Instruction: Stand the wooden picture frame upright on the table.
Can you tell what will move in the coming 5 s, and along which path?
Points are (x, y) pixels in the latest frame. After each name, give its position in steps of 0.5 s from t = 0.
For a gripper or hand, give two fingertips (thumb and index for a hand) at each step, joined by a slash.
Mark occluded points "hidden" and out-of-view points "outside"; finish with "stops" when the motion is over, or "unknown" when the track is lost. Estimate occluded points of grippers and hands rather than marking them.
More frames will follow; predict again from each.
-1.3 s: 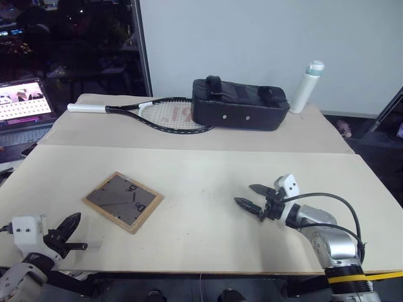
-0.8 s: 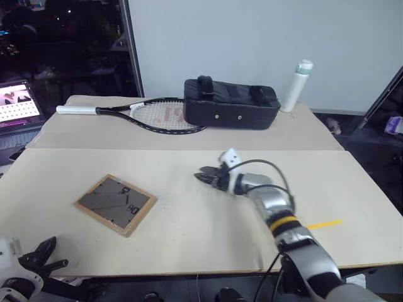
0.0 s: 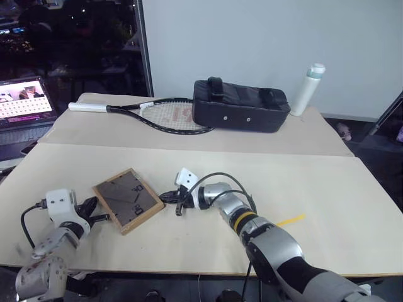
wooden picture frame: (128, 201) (166, 201) (181, 205) (181, 208) (187, 206) (191, 203) (195, 187) (194, 181) (191, 179) (188, 175) (185, 179)
left gripper: (97, 197)/(95, 200) (138, 190)/(136, 194) (140, 192)/(138, 195) (146, 210)/(142, 214) (176, 212)/(168, 216) (190, 213)/(182, 216) (195, 205)/(187, 205) (194, 200)/(186, 200) (191, 196)/(183, 197) (188, 190)/(180, 192) (185, 191)/(177, 194)
right gripper: (159, 197)/(161, 199) (182, 211)/(184, 211) (210, 210)/(212, 209) (223, 211)/(225, 210) (214, 219)/(216, 218) (212, 218)/(214, 216) (217, 181)/(219, 177) (224, 174)/(228, 165) (231, 177)/(239, 162) (235, 179)/(243, 162) (227, 164)/(230, 167)
human hand: outside (18, 162)/(35, 167) outside outside outside outside outside outside outside (4, 171)/(13, 175) outside

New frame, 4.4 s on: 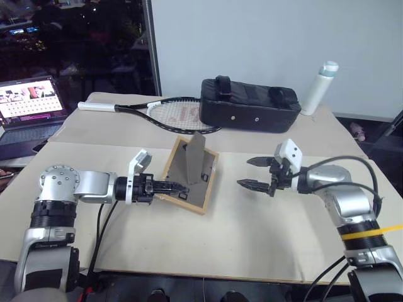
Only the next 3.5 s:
wooden picture frame: (188, 174) (186, 178) (184, 183) (183, 188) (187, 187) (196, 167) (200, 156) (203, 164)
left gripper: (189, 189)/(181, 192) (186, 191)/(177, 194) (183, 192)/(174, 196) (182, 197)/(174, 201) (170, 192)/(163, 197) (147, 174)/(139, 176) (148, 178)/(133, 169) (148, 179)/(132, 171)
right gripper: (237, 182)/(246, 161) (229, 167)/(232, 166) (221, 152)/(218, 171) (212, 158)/(208, 178) (211, 166)/(209, 178) (213, 169)/(212, 173) (207, 180)/(209, 174) (209, 187)/(212, 182)

